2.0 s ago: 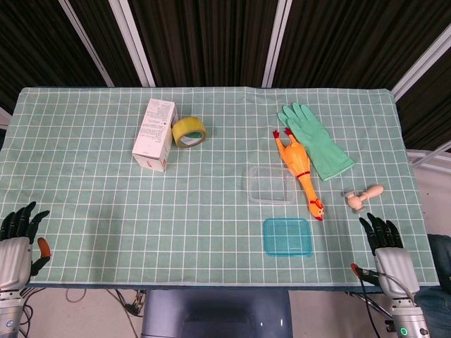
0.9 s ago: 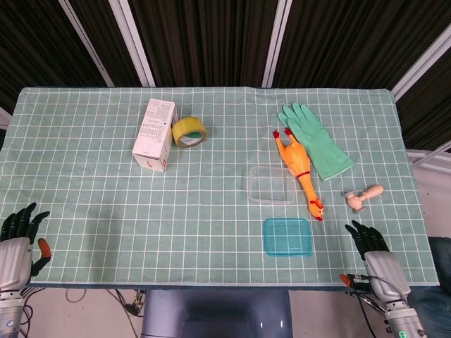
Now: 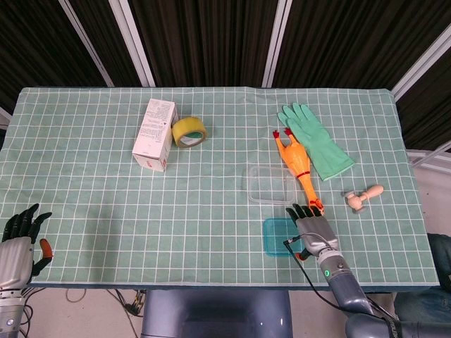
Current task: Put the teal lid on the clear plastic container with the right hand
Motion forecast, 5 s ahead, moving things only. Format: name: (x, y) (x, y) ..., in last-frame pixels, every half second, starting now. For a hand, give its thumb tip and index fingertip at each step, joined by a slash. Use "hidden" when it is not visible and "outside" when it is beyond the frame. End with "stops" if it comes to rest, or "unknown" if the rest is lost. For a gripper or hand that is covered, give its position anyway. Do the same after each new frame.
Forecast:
right robot hand: (297, 254)/(287, 208) (288, 254)/(278, 209) (292, 258)/(282, 212) (291, 258)/(281, 212) (292, 257)/(281, 212) (291, 258)/(280, 213) stops

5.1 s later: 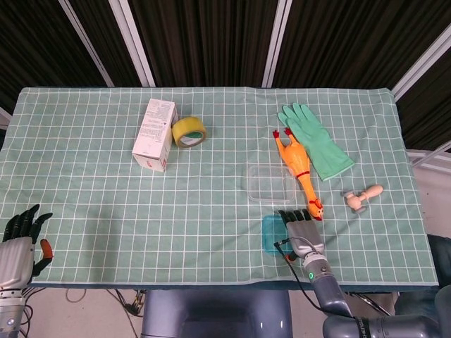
teal plastic lid: (285, 234) (282, 233) (286, 232) (300, 217) (290, 190) (279, 179) (273, 180) (269, 180) stops
right robot hand: (288, 256)/(279, 211) (284, 256)/(276, 210) (288, 256)/(280, 208) (302, 242)/(295, 189) (294, 215)/(284, 164) (283, 201)/(275, 154) (275, 201)/(268, 157) (269, 201)/(264, 156) (266, 204)/(260, 159) stops

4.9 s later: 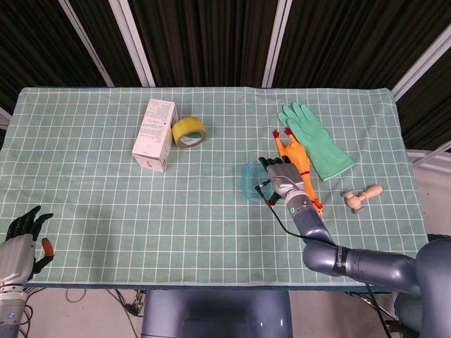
right robot hand: (267, 202)/(259, 158) (270, 202)/(262, 158) (272, 203)/(264, 159) (272, 203)/(264, 159) (271, 203)/(264, 158) (269, 201)/(262, 158) (271, 200)/(263, 158) (276, 200)/(268, 157) (276, 201)/(269, 158) (272, 200)/(267, 157) (271, 200)/(265, 158)

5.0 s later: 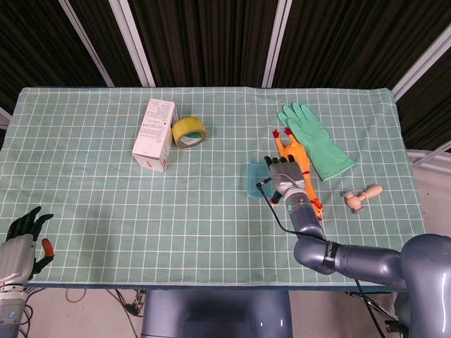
right robot hand: (271, 200)/(265, 158) (270, 200)/(264, 158) (271, 201)/(265, 158) (273, 201)/(266, 160) (276, 198)/(271, 156) (280, 179)/(280, 167) (290, 180)/(288, 173) (290, 181)/(289, 176) (293, 191)/(292, 186) (288, 191)/(288, 186) (287, 192)/(286, 187)

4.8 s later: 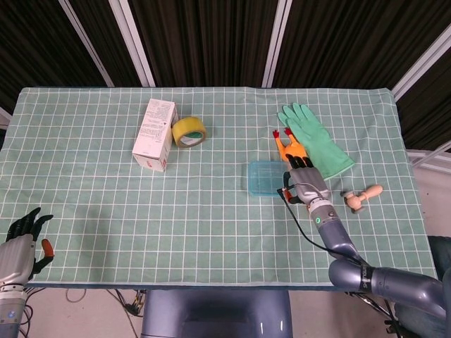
right robot hand: (285, 191)/(285, 187) (288, 193)/(288, 189) (286, 193)/(286, 189) (285, 184)/(285, 178) (284, 161)/(285, 156) (278, 160)/(279, 156) (280, 163)/(280, 159) (281, 164)/(281, 160) stops

